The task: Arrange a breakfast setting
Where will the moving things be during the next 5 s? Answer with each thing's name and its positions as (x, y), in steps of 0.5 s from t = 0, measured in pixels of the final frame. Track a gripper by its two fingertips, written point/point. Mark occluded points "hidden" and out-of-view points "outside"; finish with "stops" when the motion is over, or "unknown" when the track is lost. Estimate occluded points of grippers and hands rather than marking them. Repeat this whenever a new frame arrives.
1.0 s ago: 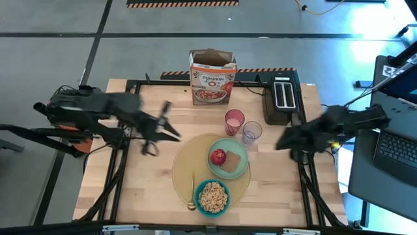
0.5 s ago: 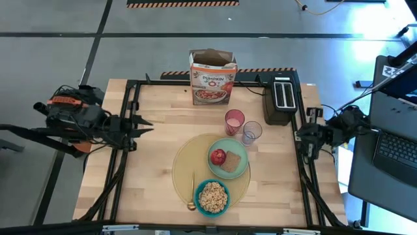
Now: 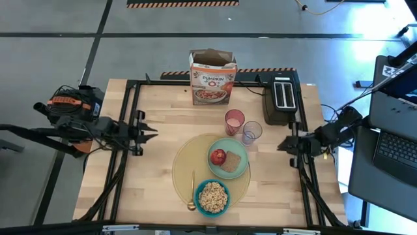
robot's left gripper: (158, 131)/(158, 134) (156, 129)/(156, 132) (159, 129)/(159, 132) (162, 133)/(162, 135) (165, 132)/(165, 134) stops
robot's right gripper: (278, 148)/(278, 147) (271, 143)/(271, 143) (271, 123)/(271, 123) (271, 128)/(271, 127) (263, 133)/(263, 132) stops

